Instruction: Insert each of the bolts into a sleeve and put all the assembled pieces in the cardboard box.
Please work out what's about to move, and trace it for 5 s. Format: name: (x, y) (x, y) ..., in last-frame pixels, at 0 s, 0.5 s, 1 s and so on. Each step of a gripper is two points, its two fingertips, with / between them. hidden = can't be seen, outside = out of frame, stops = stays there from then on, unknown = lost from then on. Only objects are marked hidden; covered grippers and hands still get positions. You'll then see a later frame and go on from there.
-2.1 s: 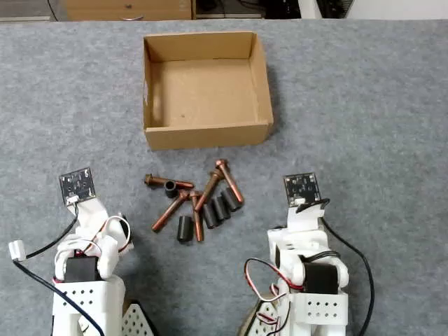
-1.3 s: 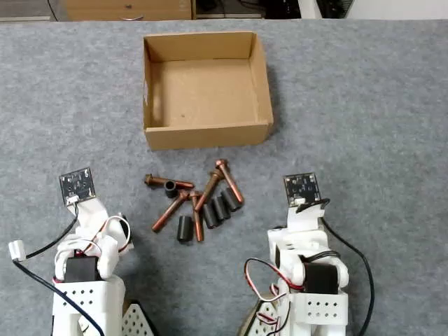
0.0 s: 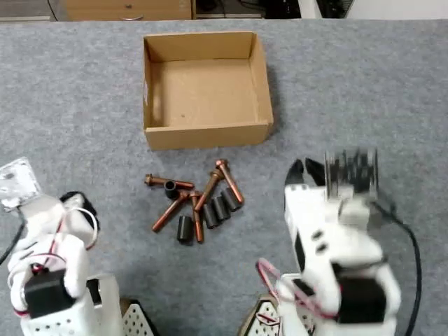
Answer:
left gripper: (67, 196)/(78, 194) (59, 213)/(68, 210) (51, 230)/(58, 227) (50, 234)/(57, 232) (50, 234)/(57, 232) (50, 234)/(57, 232) (50, 234)/(57, 232) (50, 234)/(57, 232) (52, 234)/(59, 232) (55, 234)/(63, 232) (88, 220)/(101, 219)
right gripper: (298, 161)/(308, 160) (263, 171)/(275, 167) (228, 181)/(242, 175) (221, 197)/(238, 189) (221, 201)/(239, 192) (221, 203)/(239, 194) (221, 205)/(240, 197) (221, 206)/(238, 198) (228, 187)/(243, 180) (239, 157)/(254, 152) (286, 160)/(306, 159)

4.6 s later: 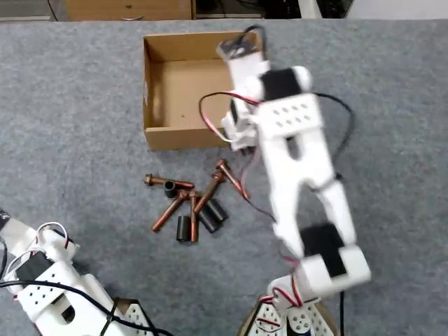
black sleeve: hidden hidden (346, 181) (340, 197) (333, 213) stops
left gripper: (56, 234)/(64, 232) (96, 216)/(110, 216) (134, 200)/(153, 202) (169, 186)/(188, 192) (204, 173)/(224, 183) (210, 177)/(227, 187) (207, 169)/(222, 178) (204, 170)/(220, 179) (206, 176)/(223, 184) (206, 179)/(222, 187) (207, 181)/(220, 188)
right gripper: (242, 150)/(256, 146) (297, 162)/(319, 163) (332, 175)/(358, 179) (327, 190)/(352, 195) (321, 205)/(346, 211) stops

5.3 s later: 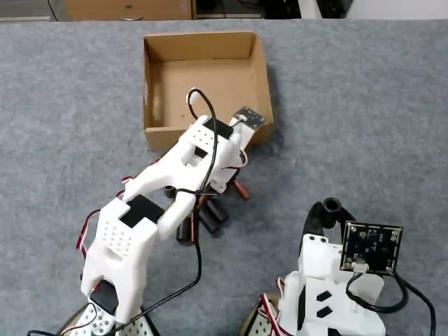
black sleeve: (330, 212) (330, 212) (303, 204) (257, 217) (216, 220) (186, 234) (173, 234) (175, 237) stops
copper bolt: (208, 191) (211, 162) (196, 161) (159, 200) (122, 193) (103, 182) (120, 192) (135, 200) (146, 205) stops
left gripper: (207, 181)/(218, 187) (209, 153)/(221, 158) (191, 145)/(206, 148) (150, 183)/(166, 181) (107, 182)/(123, 177) (87, 175)/(102, 167) (104, 184)/(118, 178) (120, 190)/(135, 184) (132, 193)/(147, 188) stops
right gripper: (318, 204)/(343, 209) (318, 204)/(342, 209) (292, 199)/(314, 200) (246, 217)/(267, 210) (208, 224)/(225, 212) (178, 241)/(195, 227) (165, 241)/(183, 226) stops

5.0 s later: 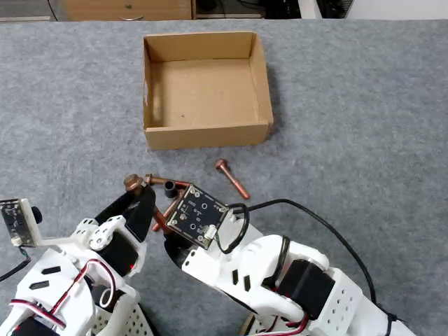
black sleeve: (176, 240) (176, 240) (178, 230) (179, 226) (180, 225) (185, 222) (204, 194) (242, 121) hidden hidden hidden
copper bolt: (148, 204) (154, 205) (155, 201) (162, 206) (169, 213) (185, 225) (206, 198) (243, 126) (241, 74) hidden hidden
left gripper: (134, 192)/(149, 187) (140, 192)/(155, 187) (141, 189)/(157, 184) (147, 194)/(165, 189) (153, 195)/(177, 195) (151, 185)/(193, 199) (99, 154)/(141, 155) (77, 184)/(92, 183) (82, 206)/(90, 203) (84, 211)/(92, 208) (84, 211)/(92, 208)
right gripper: (167, 243)/(185, 229) (168, 243)/(186, 230) (169, 236)/(188, 220) (169, 230)/(189, 214) (170, 228)/(190, 212) (175, 225)/(194, 209) (193, 196)/(210, 182) (229, 118)/(250, 113) (228, 67)/(250, 64) (237, 83)/(257, 80) (242, 100)/(262, 97)

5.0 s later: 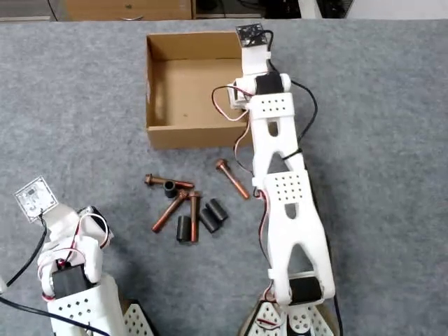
black sleeve: (217, 210) (217, 210) (217, 210) (217, 210) (217, 210) hidden hidden (217, 210) (217, 210) (221, 202) (228, 161)
right gripper: (242, 100)/(262, 97) (244, 87)/(273, 83) (237, 50)/(273, 43) (262, 20)/(316, 10) (256, 138)/(292, 123) (229, 175)/(258, 160) (214, 201)/(237, 186) (207, 213)/(227, 200) (209, 216)/(227, 204) (213, 207)/(228, 197) (221, 162)/(239, 154)

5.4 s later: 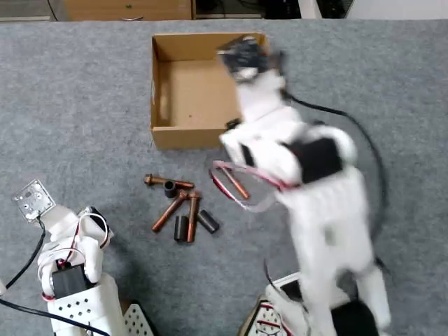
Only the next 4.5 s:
black sleeve: (234, 129) (306, 144) (316, 173) (318, 179) (308, 173) (300, 171) (298, 170) stops
left gripper: (84, 211)/(92, 208) (99, 214)/(109, 214) (106, 208)/(116, 211) (111, 194)/(122, 200) (131, 196)/(145, 205) (148, 206)/(163, 219) (150, 210)/(165, 225) (148, 211)/(164, 224) (153, 213)/(169, 226) (160, 210)/(174, 221)
right gripper: (228, 127)/(247, 120) (292, 142)/(318, 137) (302, 169)/(328, 167) (304, 174)/(330, 173) (294, 168)/(319, 167) (287, 168)/(310, 166) (285, 166)/(308, 165) stops

